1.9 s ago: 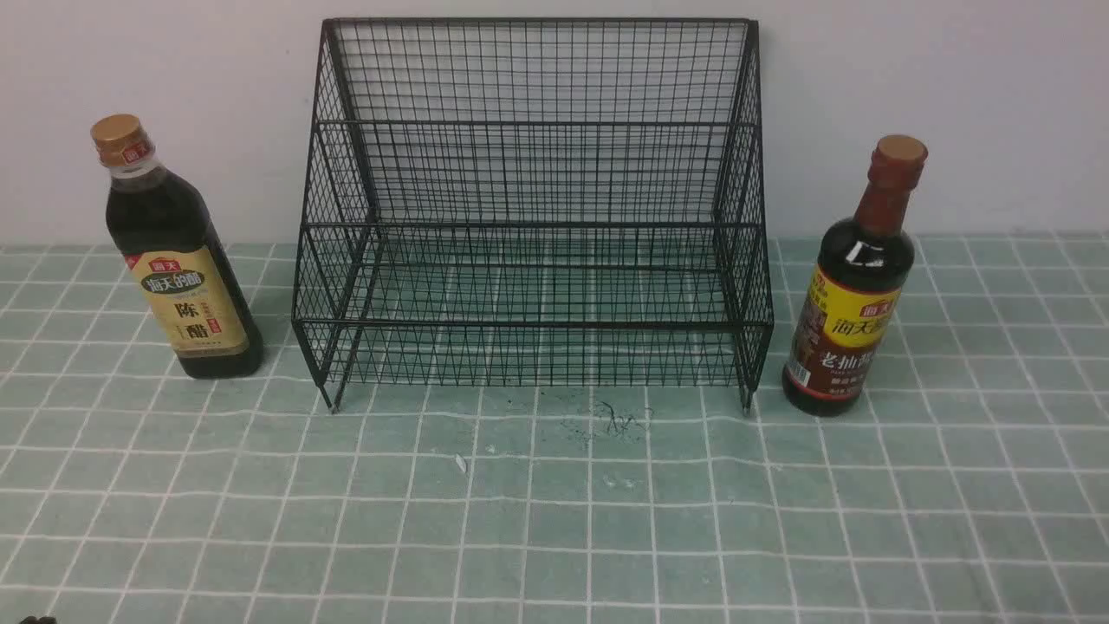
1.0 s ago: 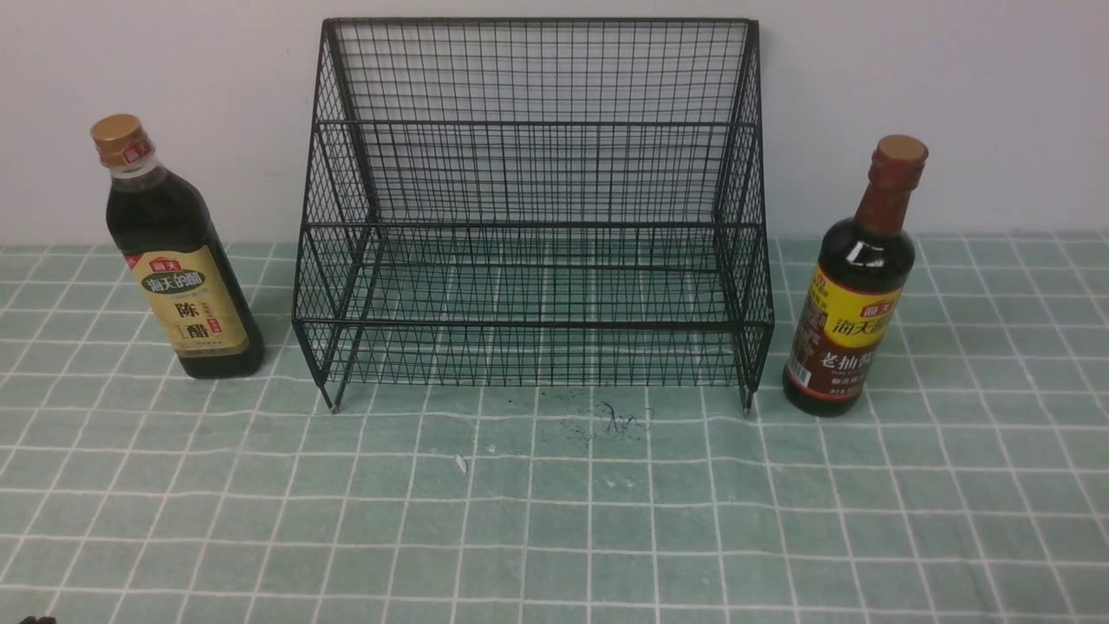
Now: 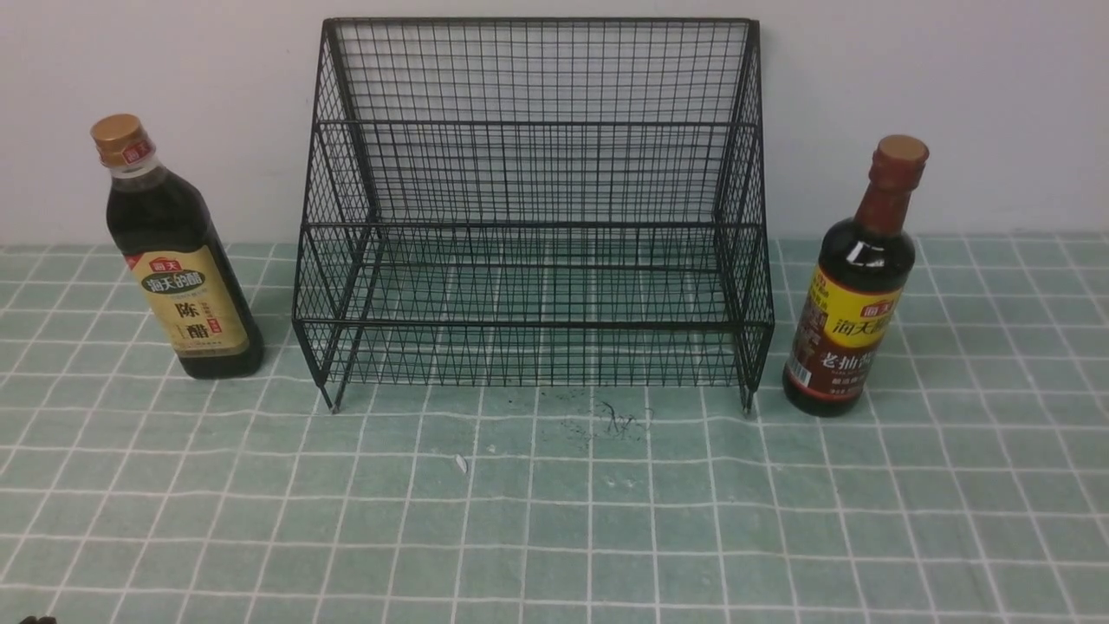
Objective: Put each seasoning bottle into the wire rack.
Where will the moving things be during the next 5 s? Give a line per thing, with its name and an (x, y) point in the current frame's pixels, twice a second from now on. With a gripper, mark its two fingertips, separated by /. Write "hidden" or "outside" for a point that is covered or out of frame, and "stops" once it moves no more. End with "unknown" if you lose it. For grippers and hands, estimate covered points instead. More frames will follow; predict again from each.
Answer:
dark soy sauce bottle with red neck: (854, 286) (854, 286) (854, 286) (854, 286) (853, 287) (924, 194) (780, 156) (721, 146) (714, 215) (705, 244) (702, 245)
robot's right gripper: outside outside (887, 48)/(916, 42) (850, 157)/(939, 142) (853, 204)/(892, 197) (942, 75)/(990, 66) outside (713, 3)/outside (693, 109)/(728, 95) (692, 158)/(726, 143) (675, 104)/(727, 90)

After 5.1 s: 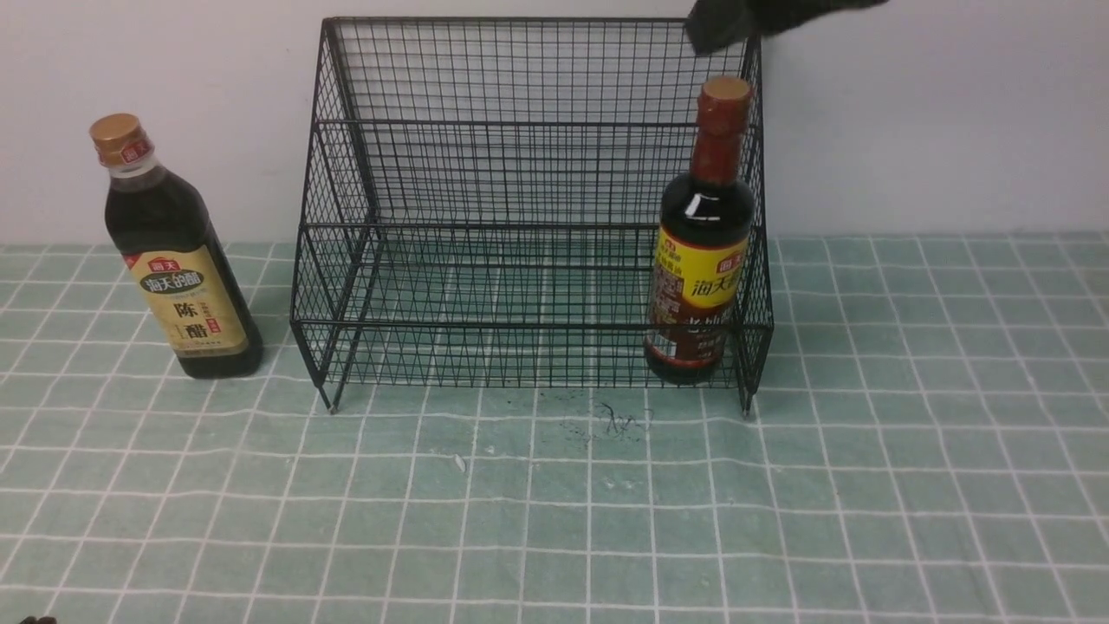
robot's left gripper: outside outside outside outside outside outside outside outside outside outside outside/(12, 3)
robot's right gripper: (700, 39)/(754, 25) outside outside outside outside stops

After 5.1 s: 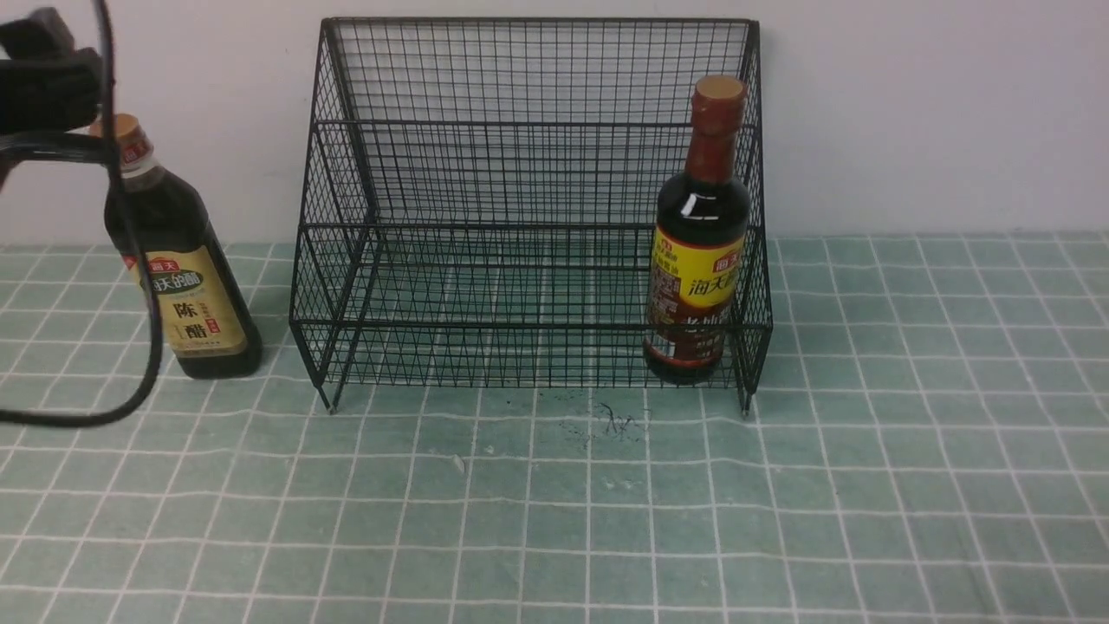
vinegar bottle with gold cap: (178, 257) (178, 257) (178, 257) (178, 257) (178, 257) (177, 255) (156, 90) (314, 55) (350, 114) (374, 153) (395, 177)
robot's left gripper: outside/(61, 18) (39, 93)/(128, 73) (50, 101)/(136, 80) (43, 71)/(134, 53) (101, 145)/(178, 131) (123, 125)/(169, 118) outside outside outside (347, 6)/(388, 3) (371, 24)/(412, 23)

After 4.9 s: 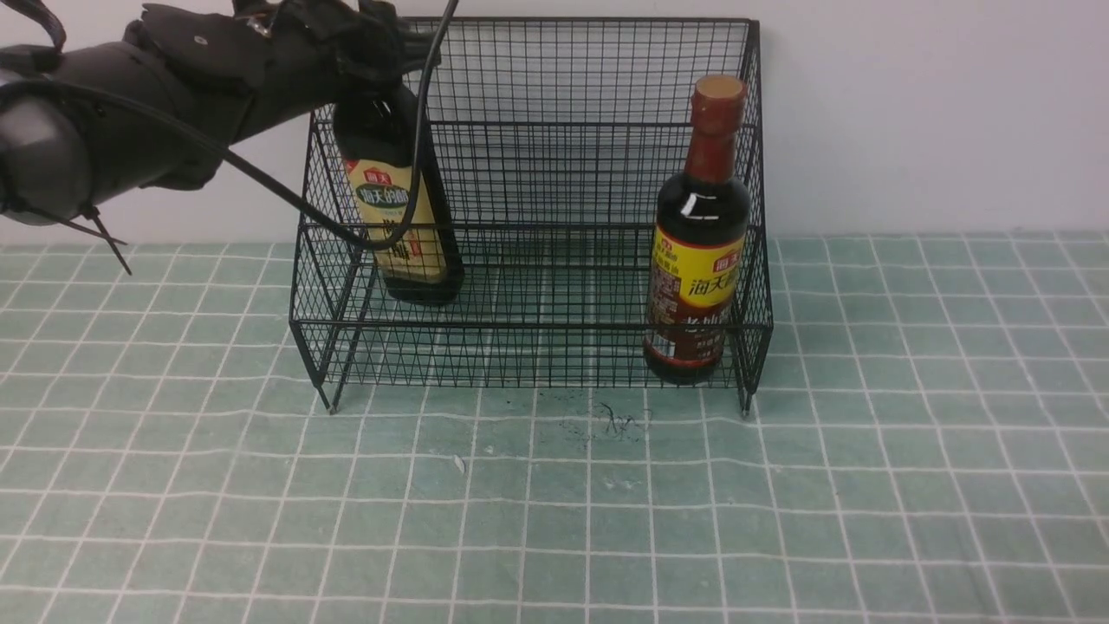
robot's left gripper: (368, 27)/(409, 25) (366, 1)/(409, 2) outside (385, 98)/(385, 98) (377, 167)/(377, 167) (422, 200)/(422, 200) (424, 197)/(424, 197) (434, 202)/(434, 202) (340, 117)/(340, 117) (147, 248)/(147, 248) outside

